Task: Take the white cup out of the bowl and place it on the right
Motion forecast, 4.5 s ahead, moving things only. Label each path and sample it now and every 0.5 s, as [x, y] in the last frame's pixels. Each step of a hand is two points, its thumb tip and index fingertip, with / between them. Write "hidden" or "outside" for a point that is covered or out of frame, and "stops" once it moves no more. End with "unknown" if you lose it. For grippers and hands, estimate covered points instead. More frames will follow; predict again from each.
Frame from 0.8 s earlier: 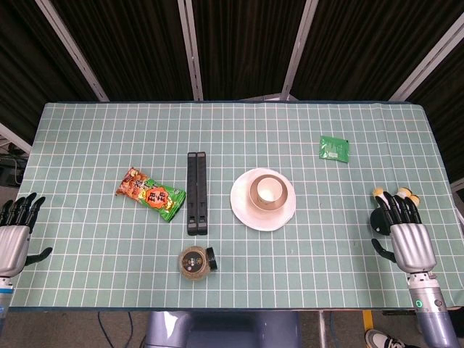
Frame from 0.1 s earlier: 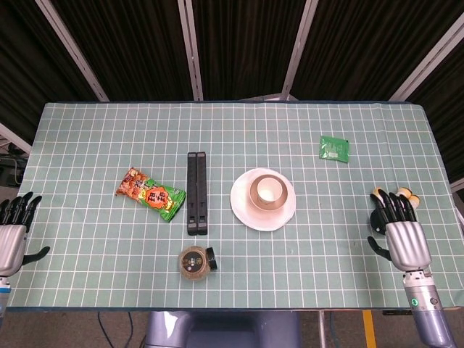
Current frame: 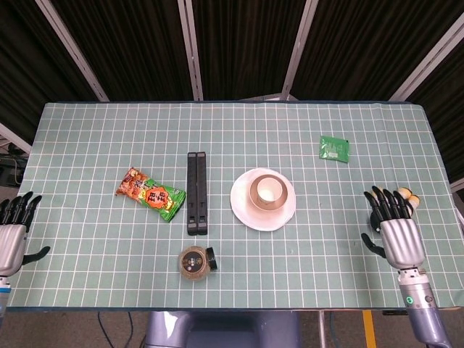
white paper cup: [269, 190] [269, 190] [269, 190] [269, 190] [268, 190] [271, 187] [310, 179] [348, 199] [336, 205] [331, 206]
right robot hand: [363, 234]/[365, 193] [305, 221]/[303, 196] [281, 214]/[278, 195] [273, 211]/[270, 195] [269, 207]/[267, 198] [271, 201]/[271, 196] [310, 194]/[310, 189] [347, 212]/[348, 207] [342, 218]/[343, 213] [343, 223]/[342, 211]

